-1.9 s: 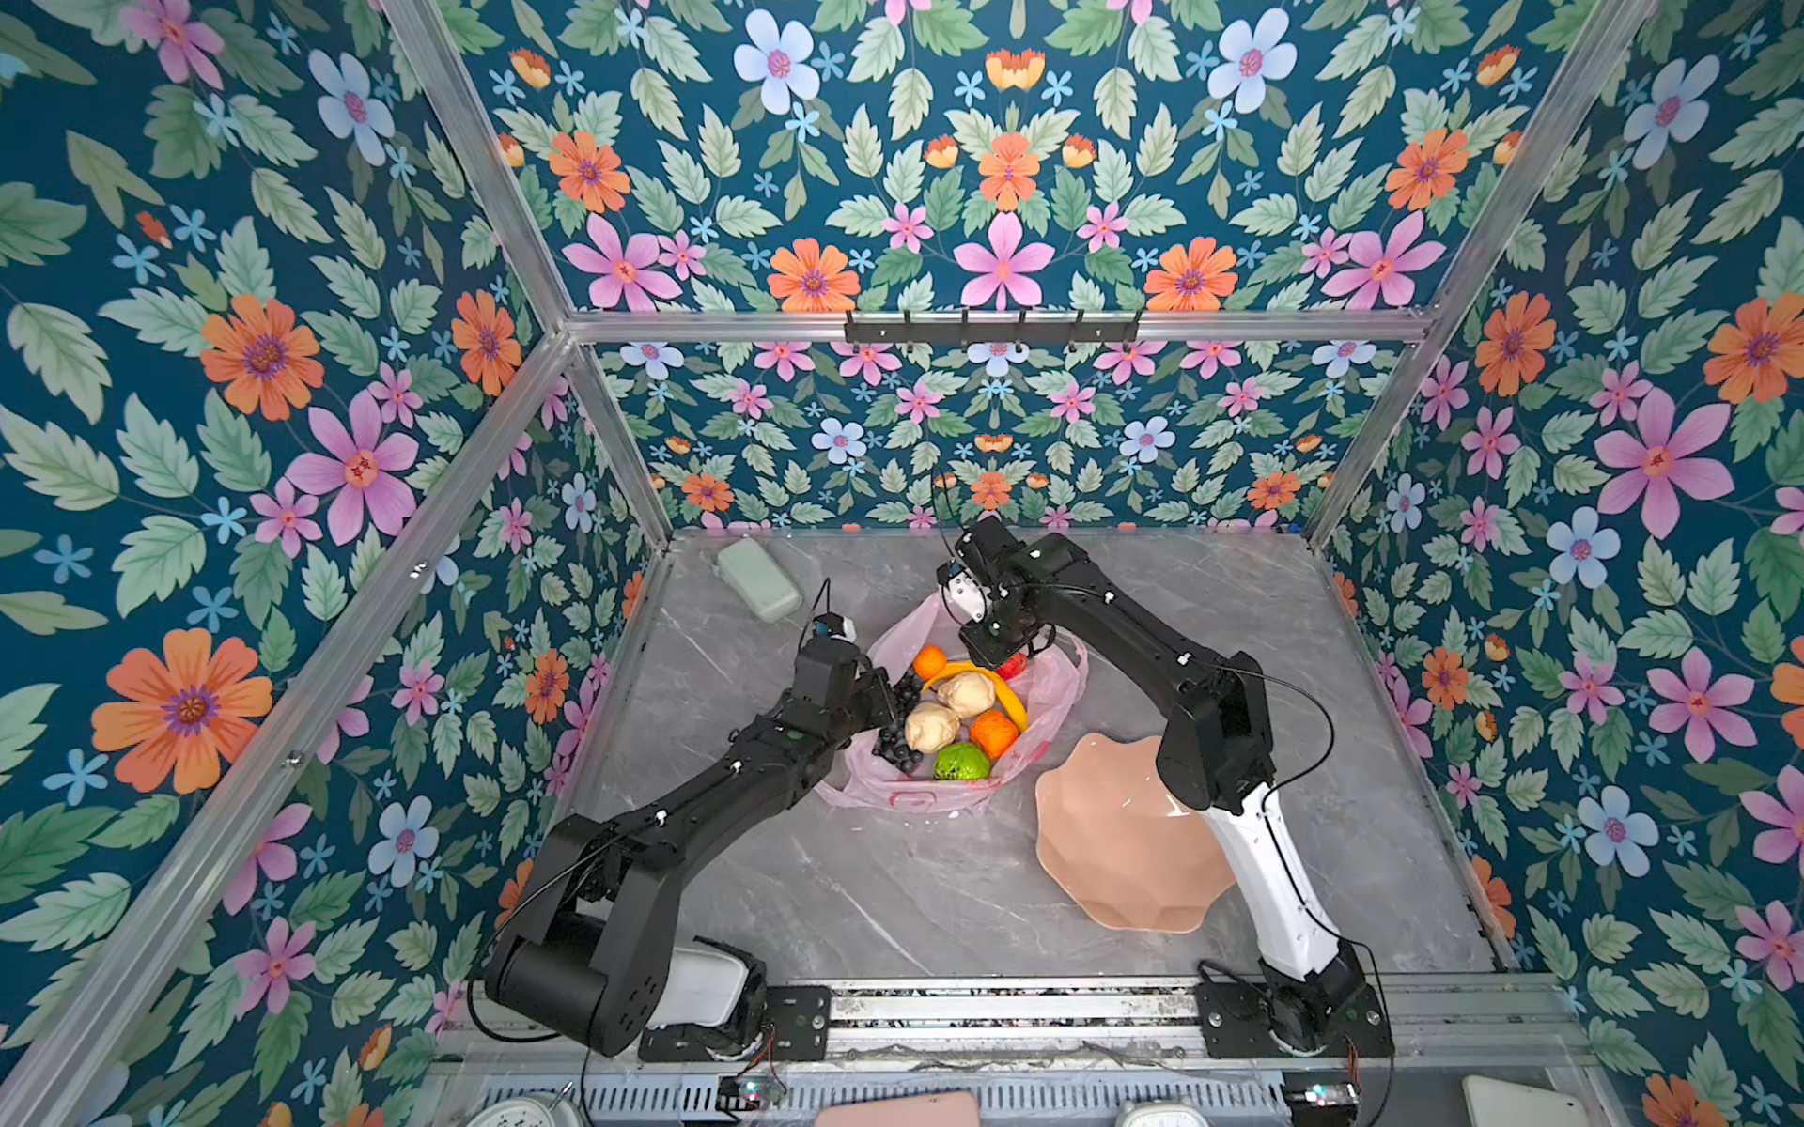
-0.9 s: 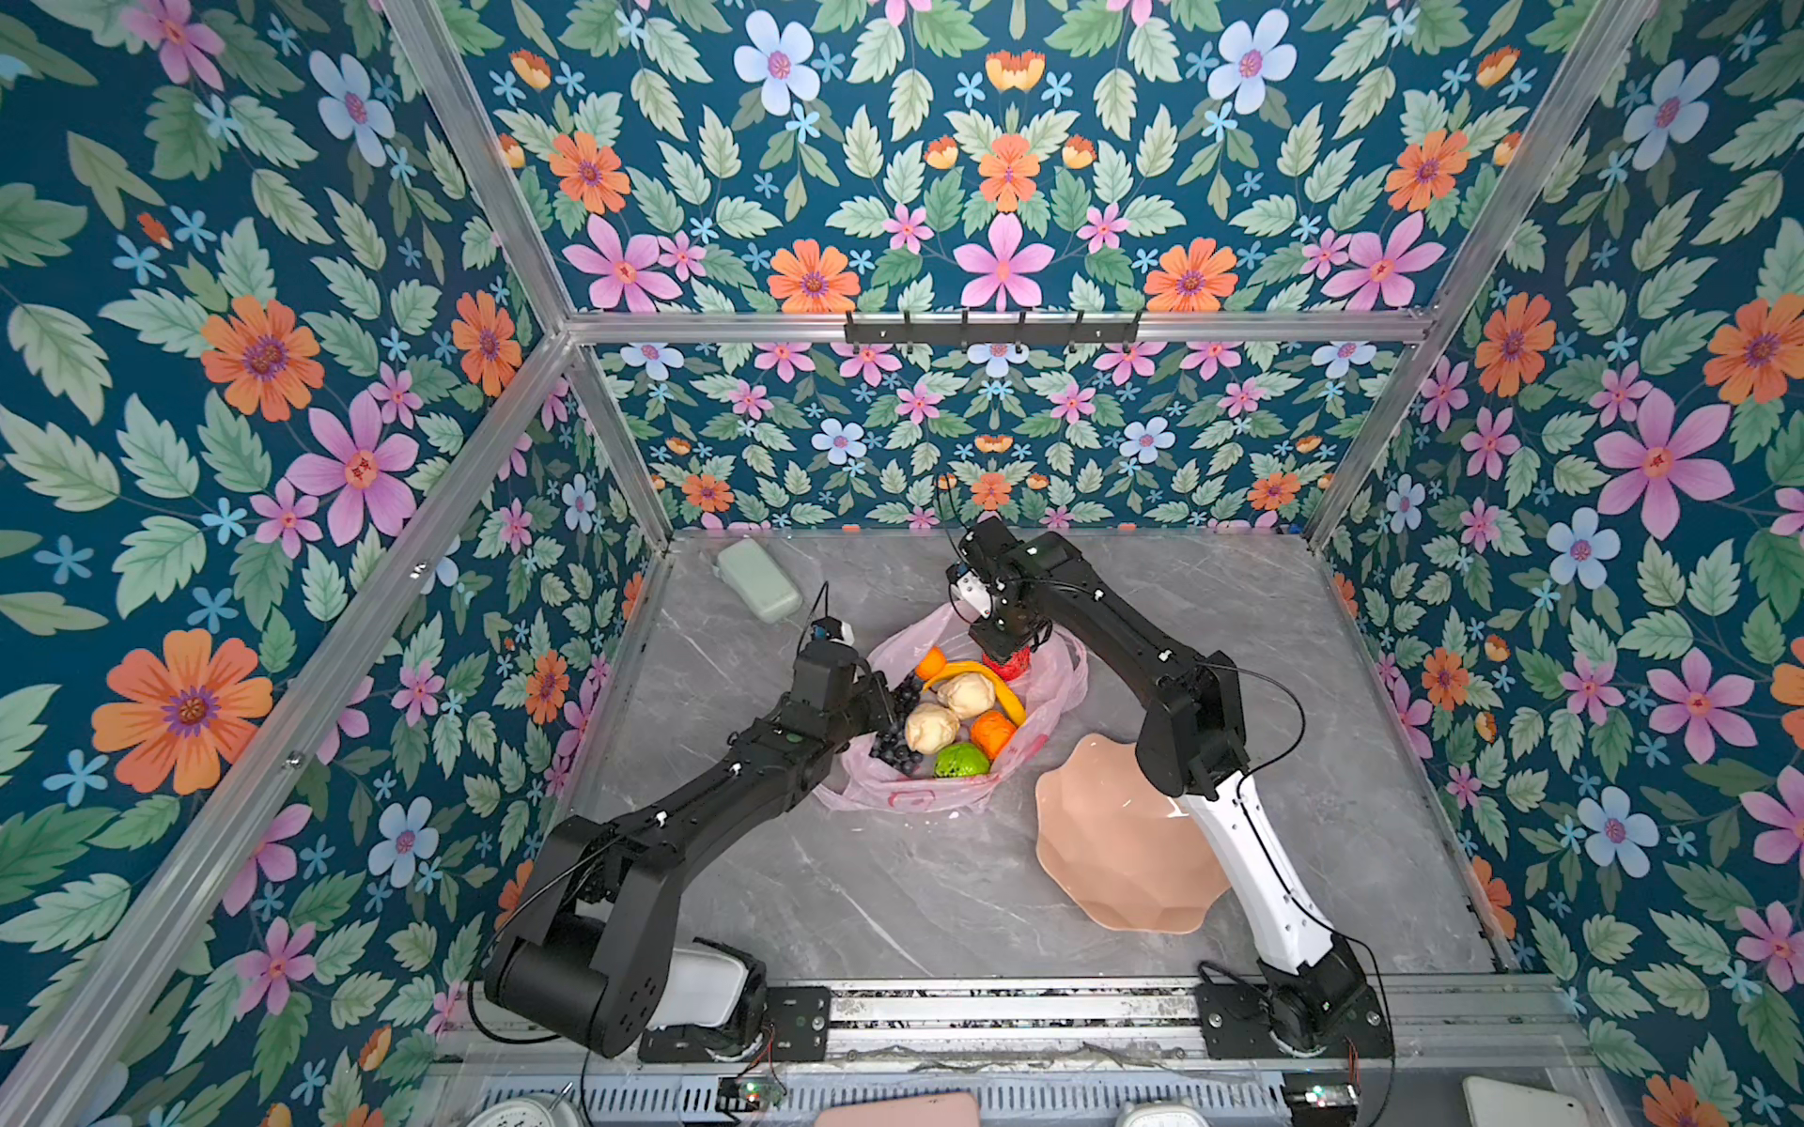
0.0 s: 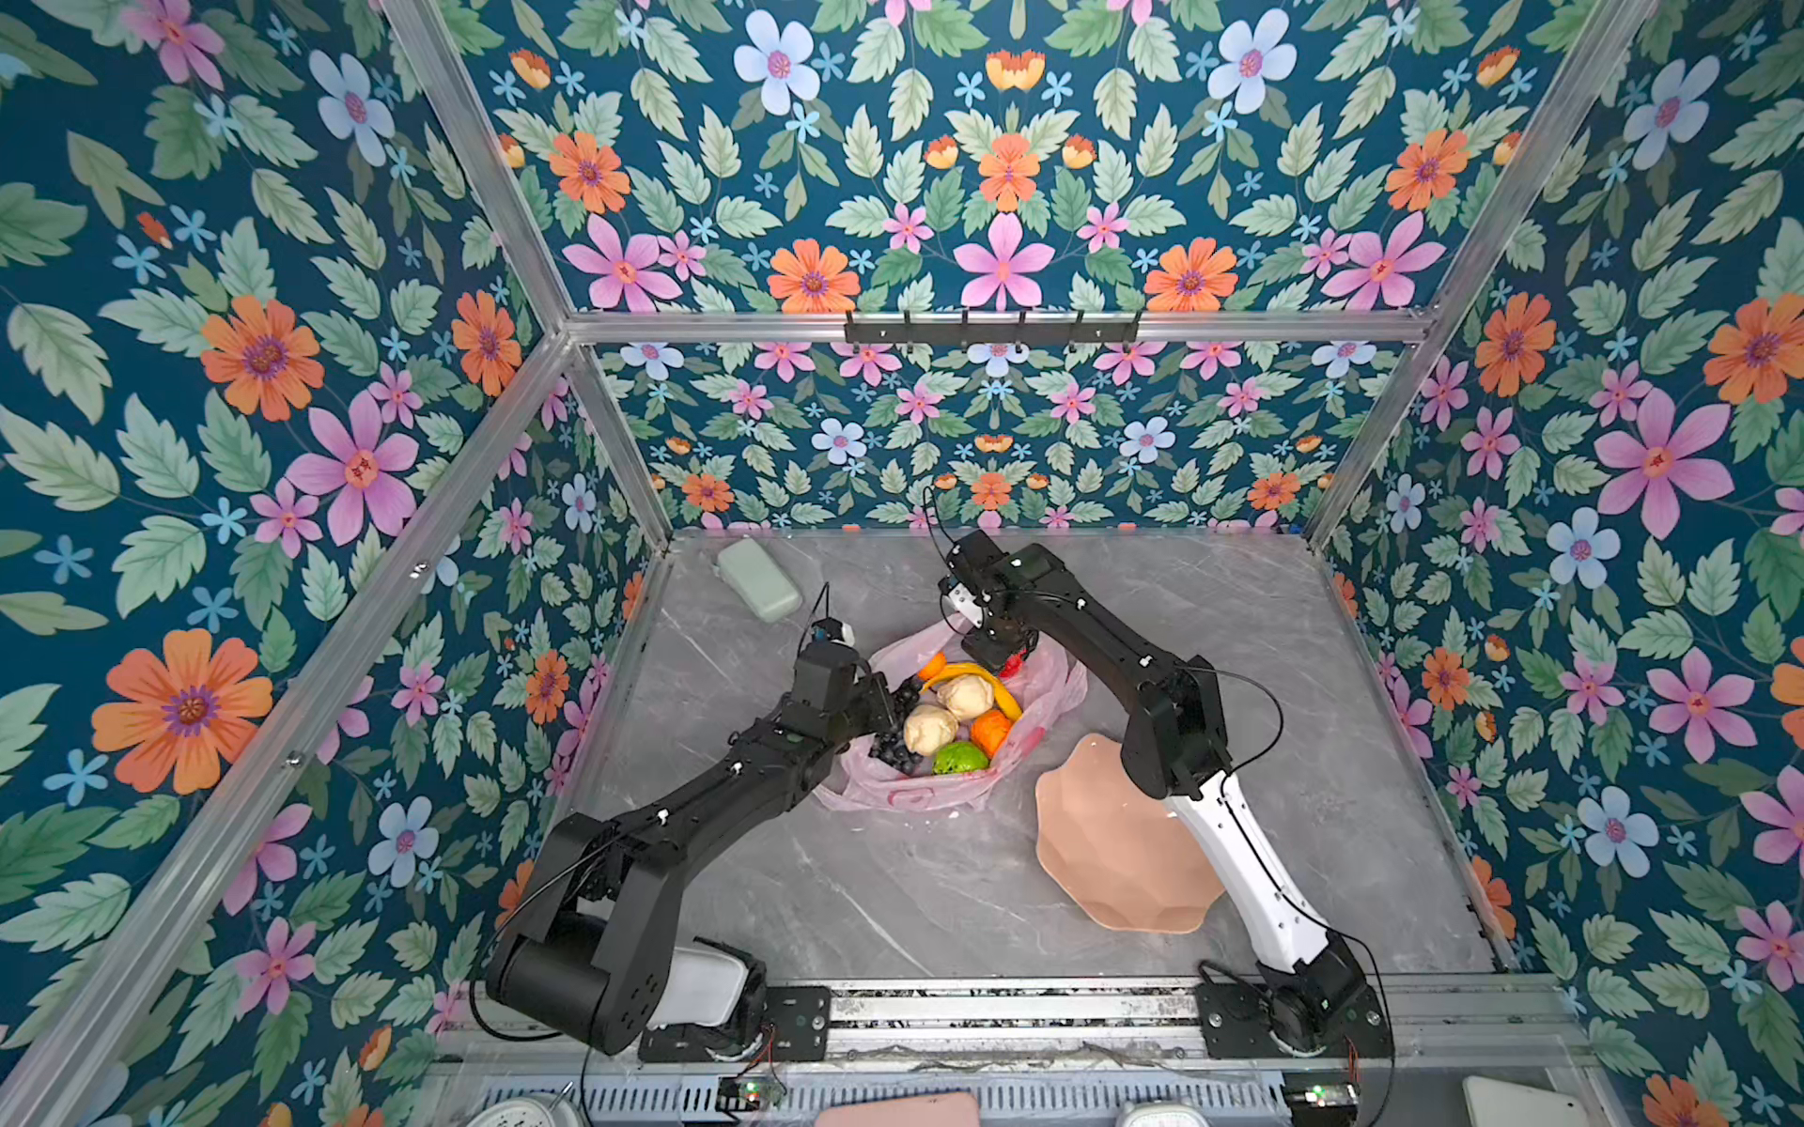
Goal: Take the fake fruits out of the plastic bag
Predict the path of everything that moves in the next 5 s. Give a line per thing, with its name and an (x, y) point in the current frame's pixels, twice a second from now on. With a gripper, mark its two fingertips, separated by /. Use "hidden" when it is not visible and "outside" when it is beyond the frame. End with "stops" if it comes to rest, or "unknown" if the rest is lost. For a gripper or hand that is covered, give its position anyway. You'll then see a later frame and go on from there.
red apple: (1006, 659) (1006, 659) hidden hidden hidden hidden hidden hidden hidden hidden (1114, 793)
peach scalloped bowl: (1136, 831) (1136, 831) (1136, 831) (1136, 831) (1136, 831) (1136, 831) (1131, 818) (1122, 793) stops
right gripper: (984, 662)/(1026, 651) (987, 664)/(1026, 650) (989, 654)/(1026, 643) (1032, 717)/(1064, 725) (1079, 785)/(1105, 813) (1096, 824)/(1127, 840) (1095, 824)/(1134, 827) (1087, 801)/(1136, 797) (1084, 790)/(1137, 786) (1081, 778)/(1141, 776) (1056, 738)/(1106, 750)

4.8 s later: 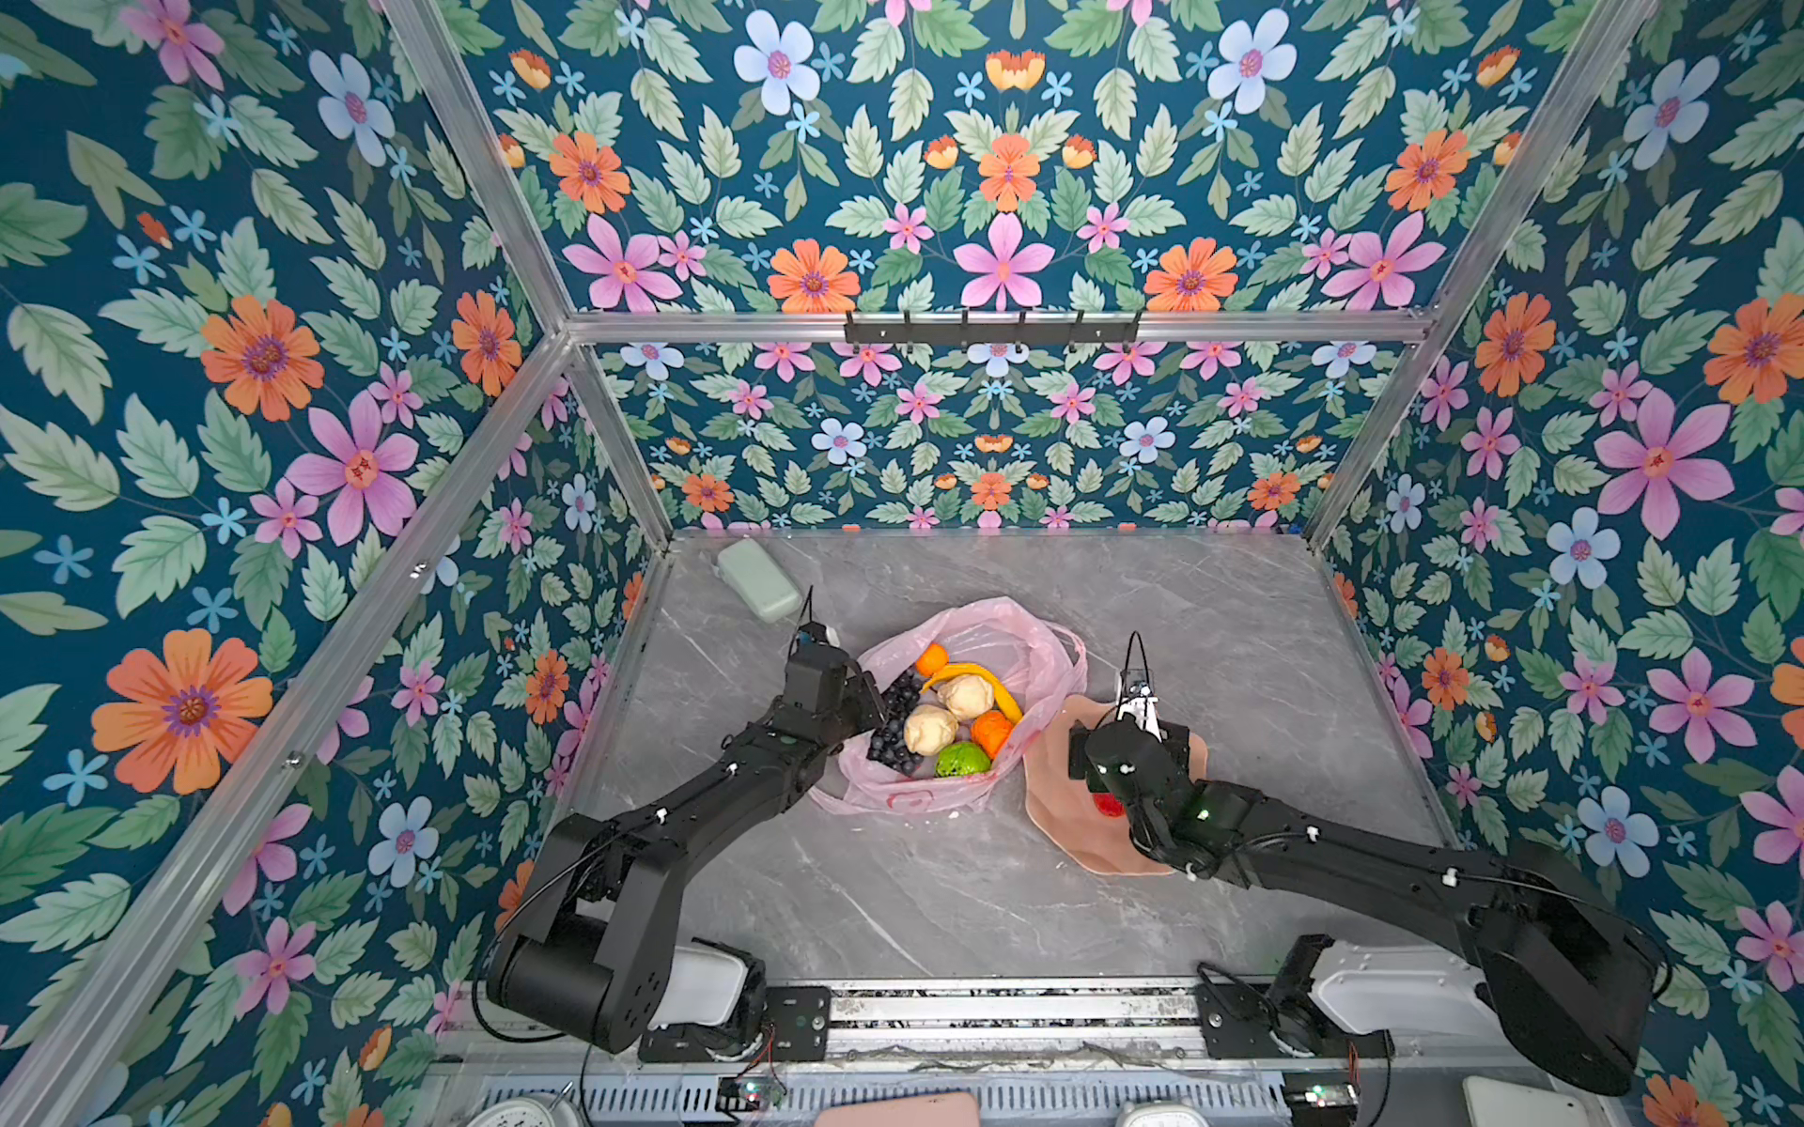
orange: (992, 733) (992, 733) (992, 733) (992, 733) (992, 733) (992, 733) (1008, 721) (1057, 735) (1137, 769) (1166, 788) (1161, 787)
right gripper: (1077, 761)/(1144, 761) (1015, 693)/(1029, 730) (961, 699)/(978, 738) (964, 706)/(988, 735) (967, 714)/(999, 733) (970, 721)/(1009, 730) (987, 709)/(1026, 715) (1043, 723)/(1079, 734) (1132, 751)/(1159, 782) (1165, 769)/(1190, 807) (1161, 768)/(1186, 807)

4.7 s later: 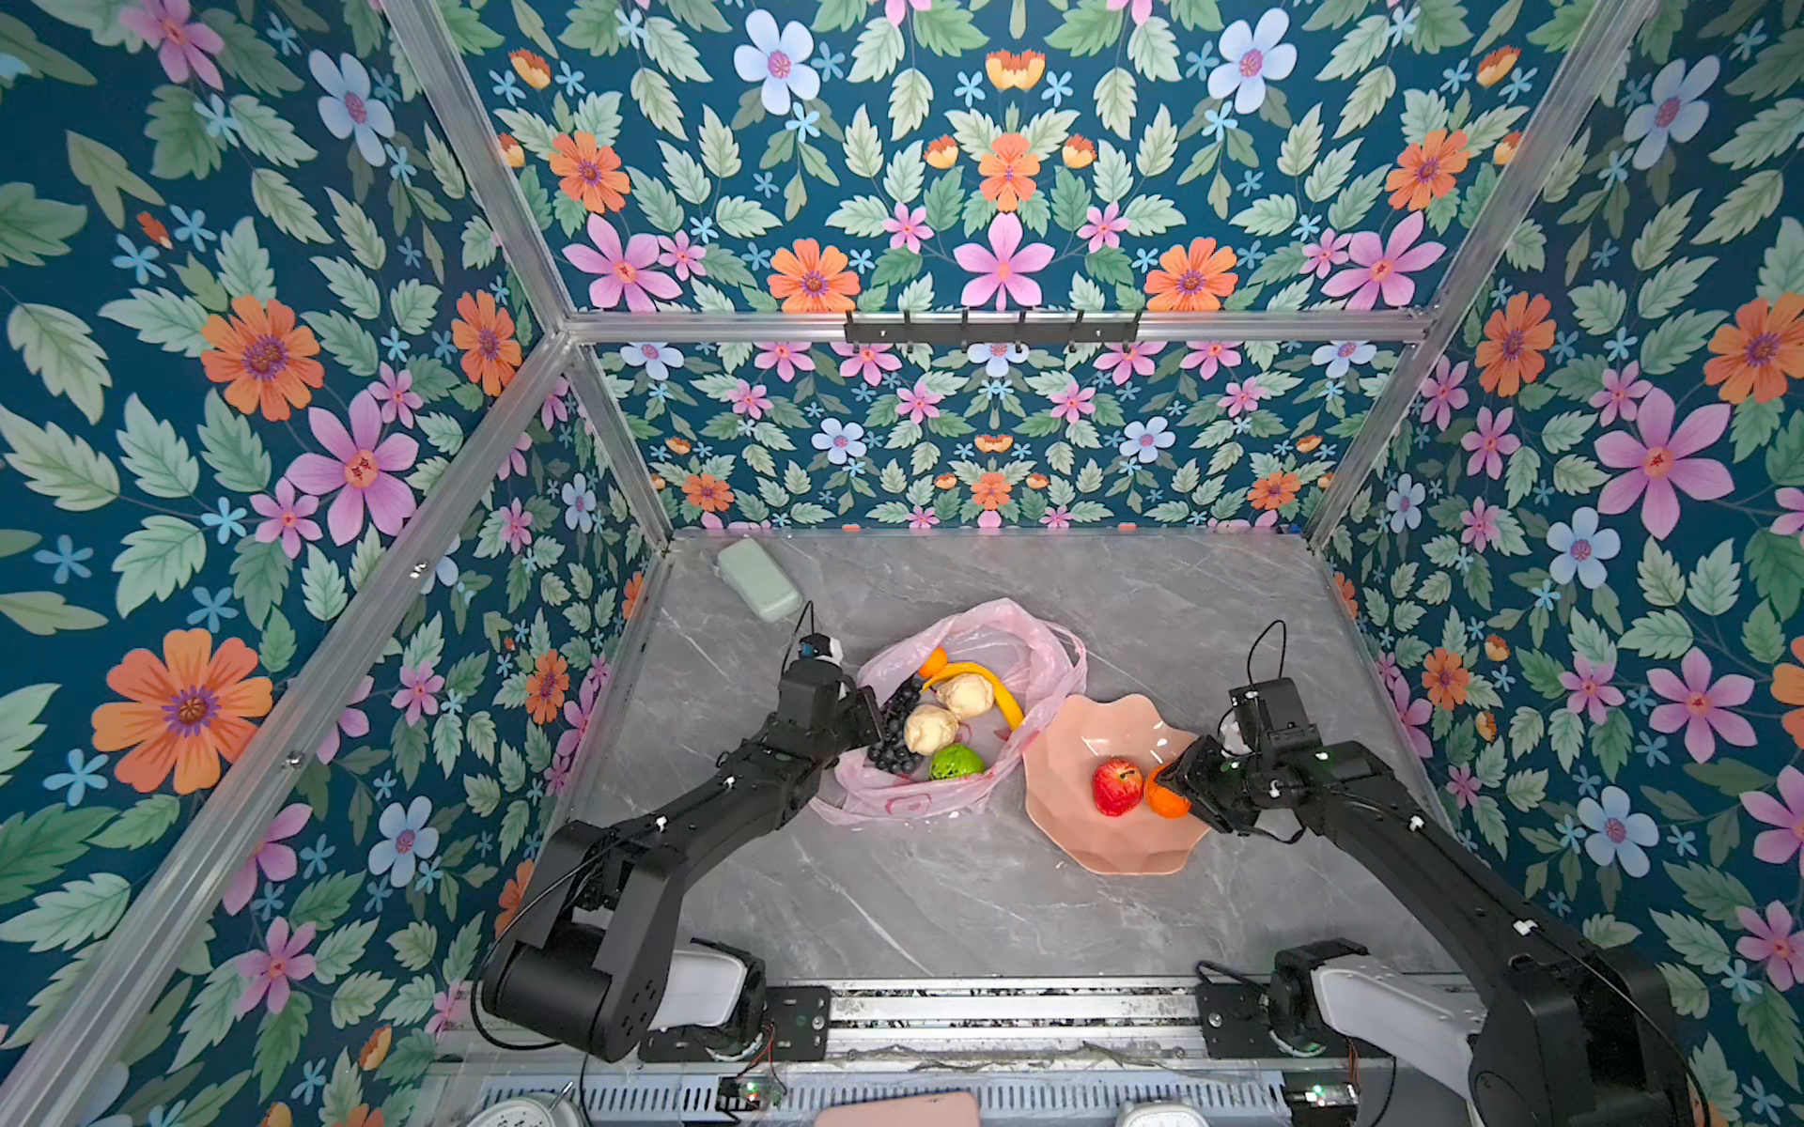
right gripper: (1167, 772)/(1192, 811) (1159, 766)/(1184, 806) (1159, 764)/(1186, 810) (1163, 764)/(1191, 811) (1111, 716)/(1142, 744) (987, 671)/(1015, 696) (950, 671)/(989, 679) (947, 685)/(989, 686) stops

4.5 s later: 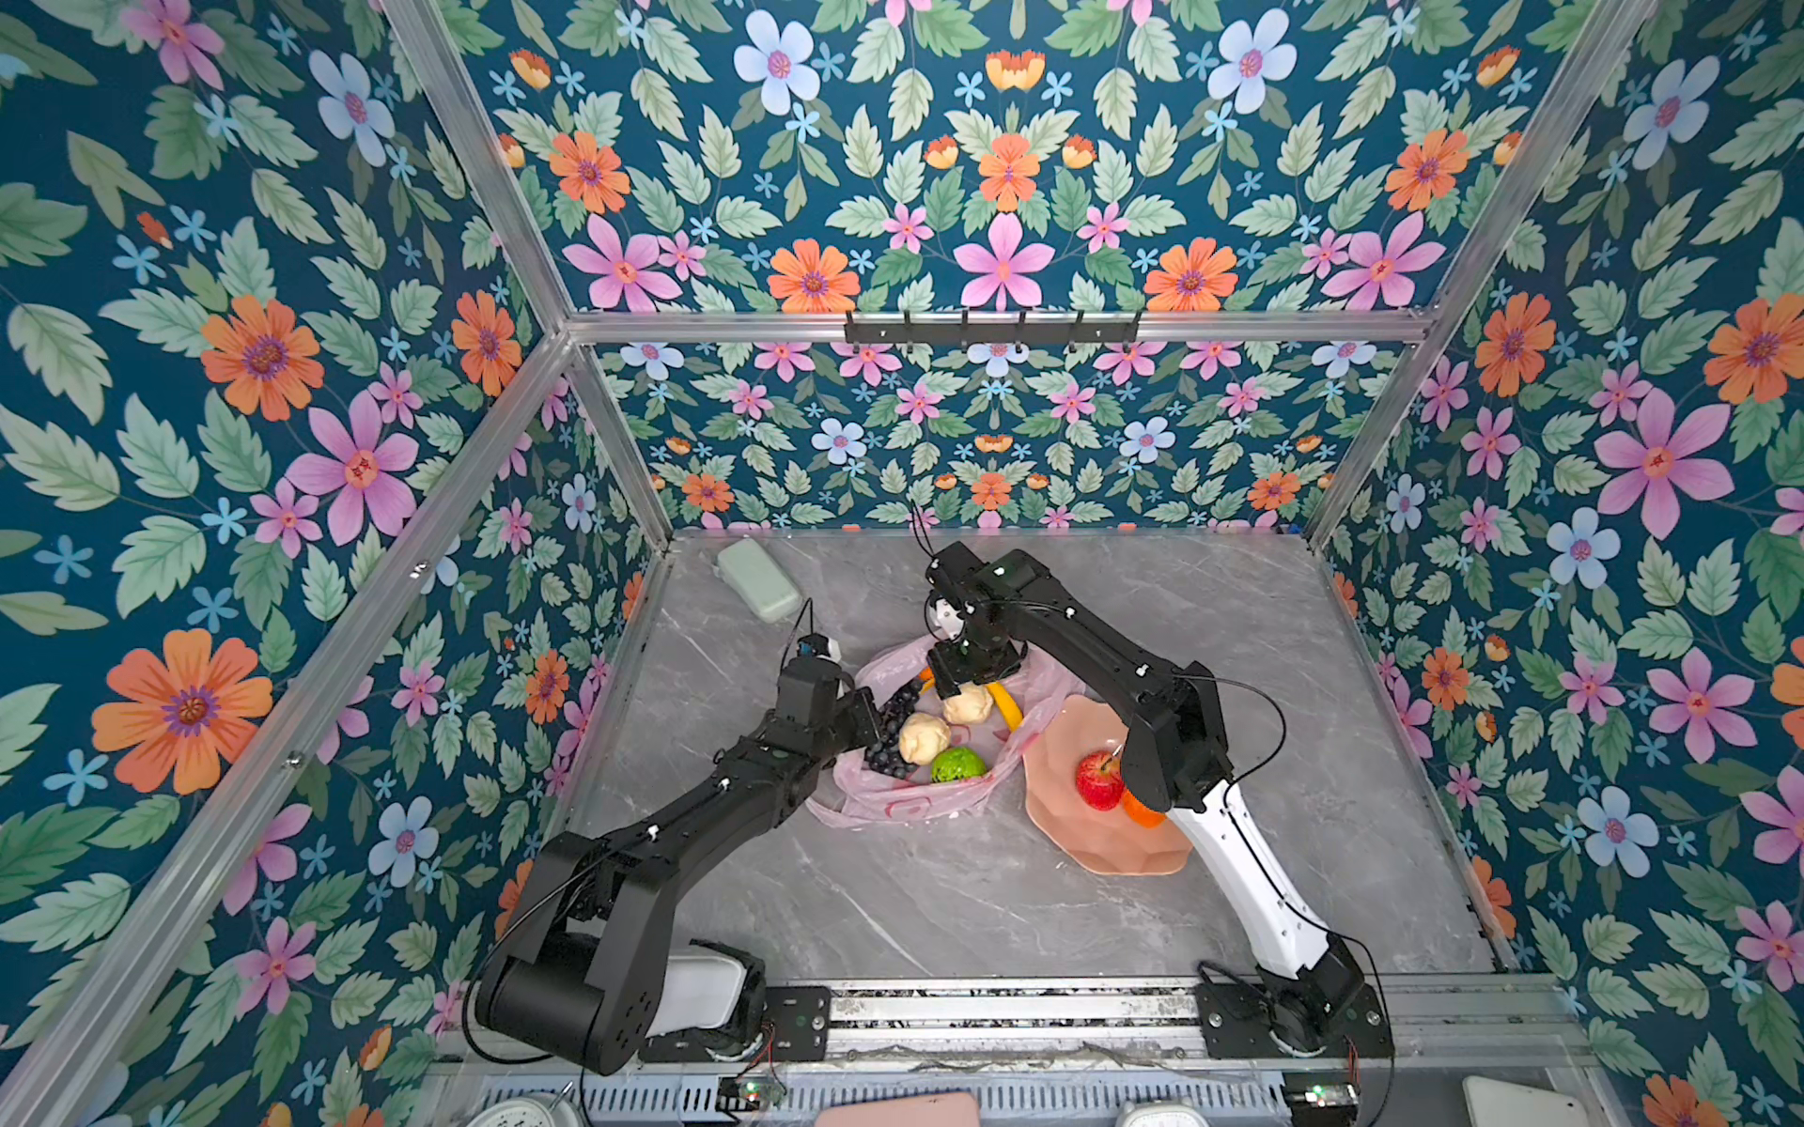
beige pear: (967, 702) (974, 703) (981, 704) (987, 704) hidden (1052, 721) (1054, 721) (1057, 721) hidden hidden hidden
right gripper: (944, 685)/(989, 679) (952, 689)/(996, 684) (960, 693)/(1003, 689) (979, 699)/(1019, 700) (1031, 720)/(1063, 726) (1041, 747)/(1075, 721) (1043, 747)/(1079, 720) (1046, 747)/(1082, 718) (1102, 747)/(1142, 735) (1111, 755)/(1153, 744) (1111, 755)/(1155, 746)

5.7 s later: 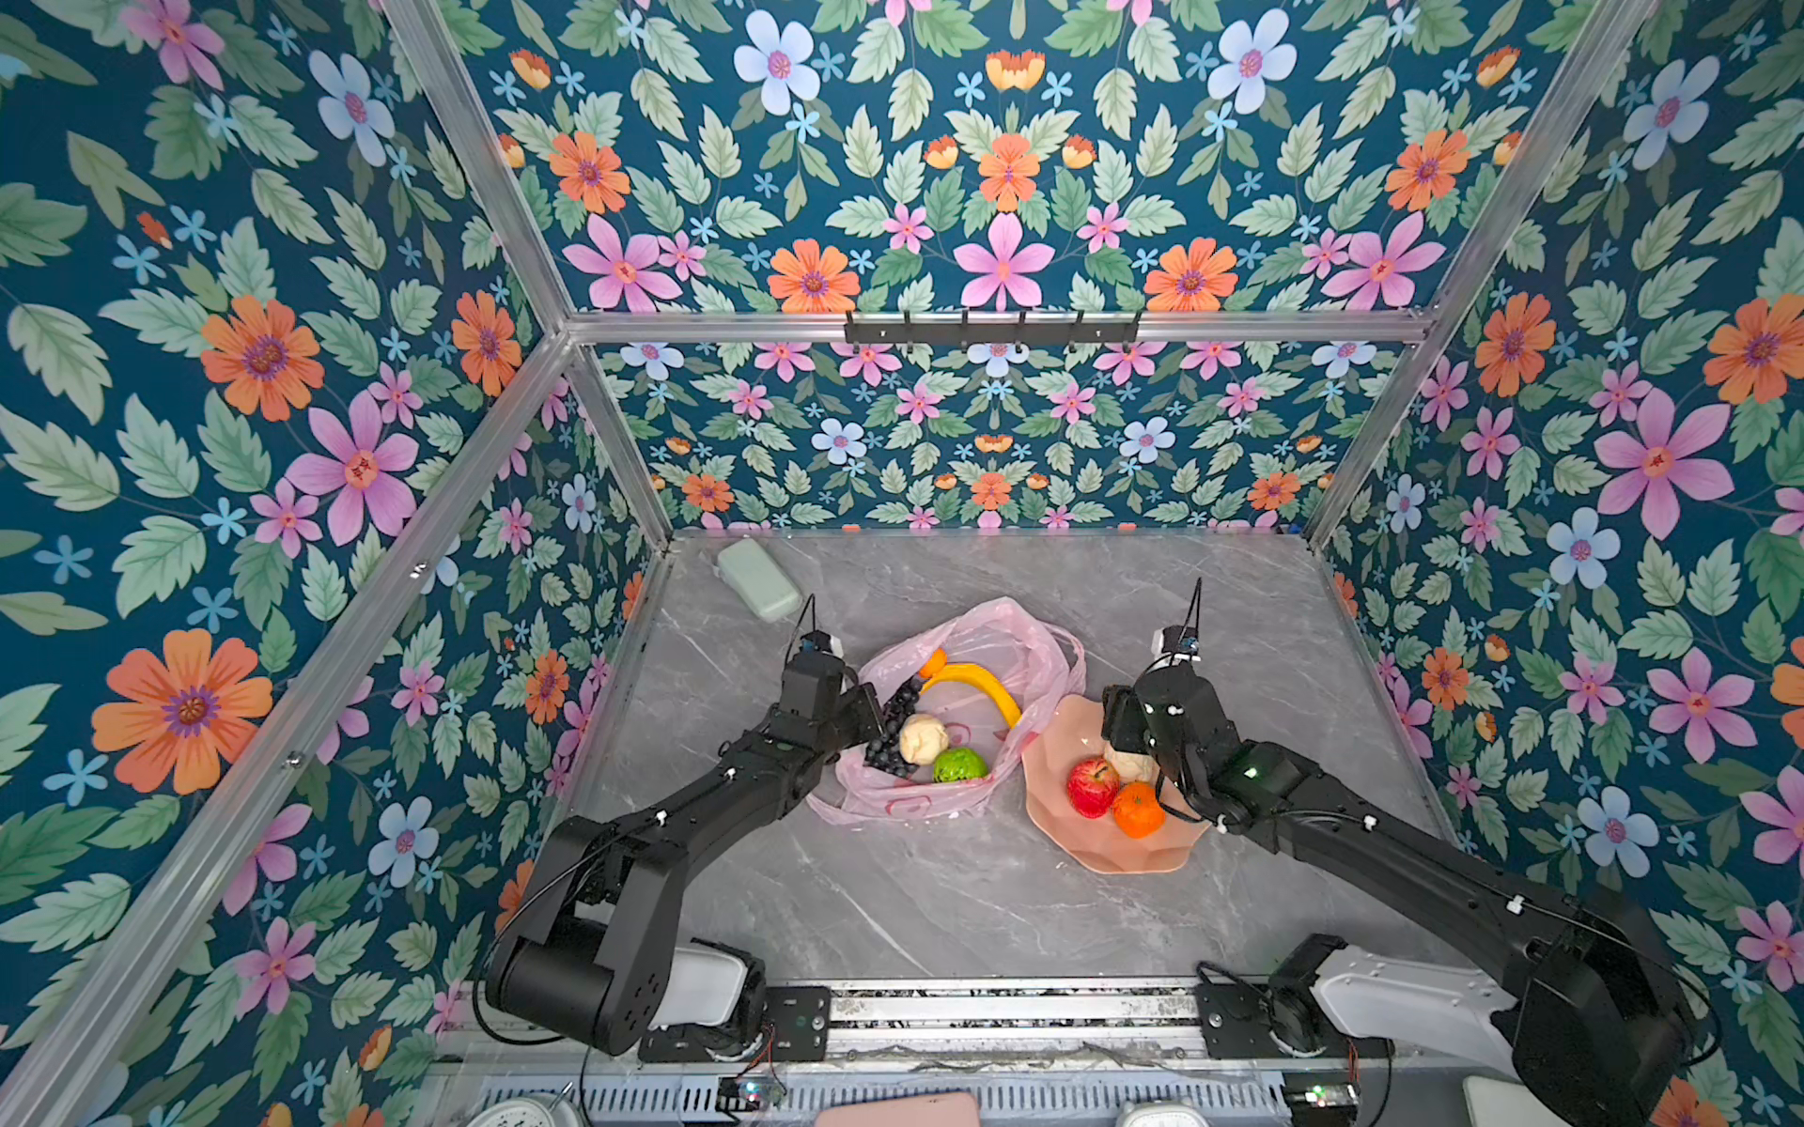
beige pear: (922, 738) (922, 738) (922, 738) (921, 743) (926, 747) (945, 738) (965, 730) hidden hidden hidden hidden
right gripper: (1108, 716)/(1159, 727) (1013, 695)/(1052, 715) (943, 694)/(978, 723) (919, 712)/(957, 742) (913, 722)/(953, 744) (931, 717)/(971, 736) (949, 712)/(988, 727) (1005, 722)/(1041, 729) (1071, 730)/(1105, 746) (1089, 738)/(1123, 764) (1080, 741)/(1115, 766)

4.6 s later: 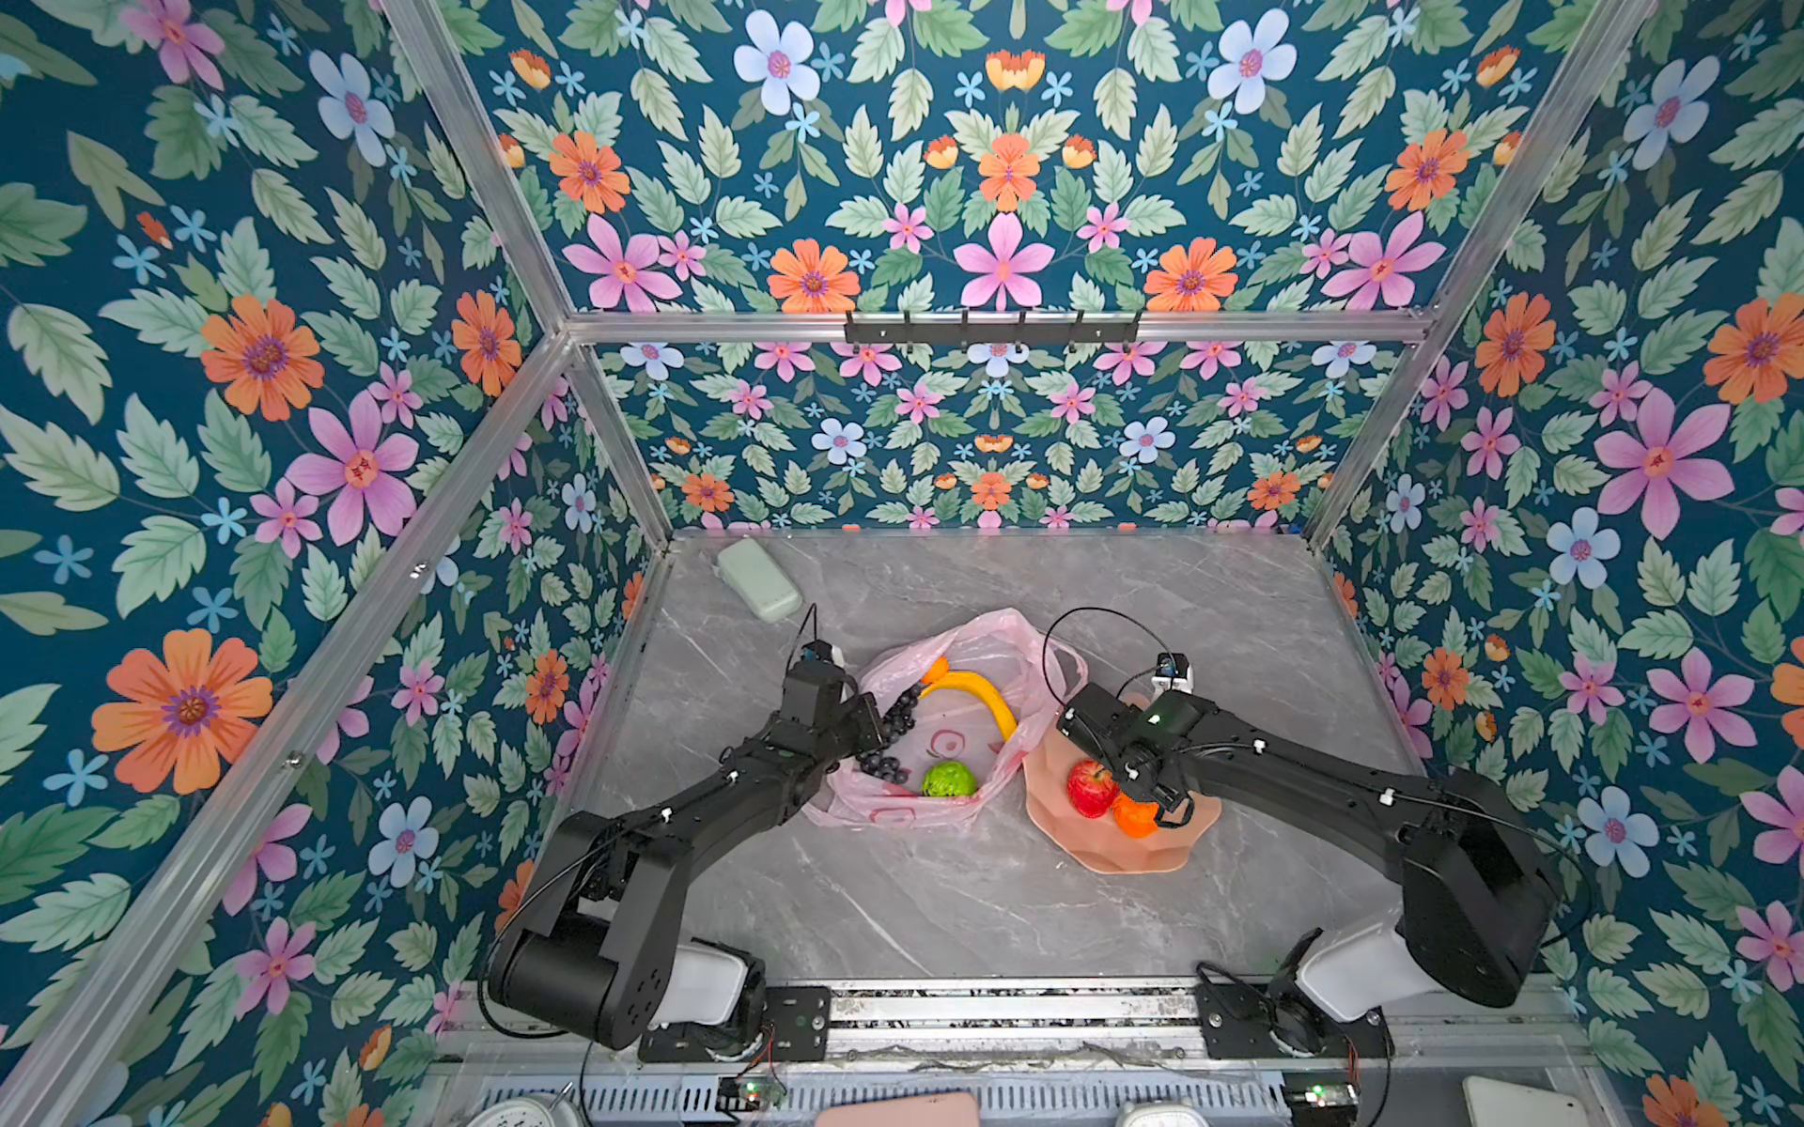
right gripper: (1088, 741)/(1122, 766) (1078, 741)/(1113, 766) (1070, 741)/(1106, 766) (1082, 744)/(1120, 772) (1099, 747)/(1139, 778) (1101, 736)/(1142, 771) (1088, 727)/(1130, 752) (975, 741)/(1018, 753) (935, 771)/(979, 781) (937, 773)/(980, 780) (943, 751)/(985, 758)

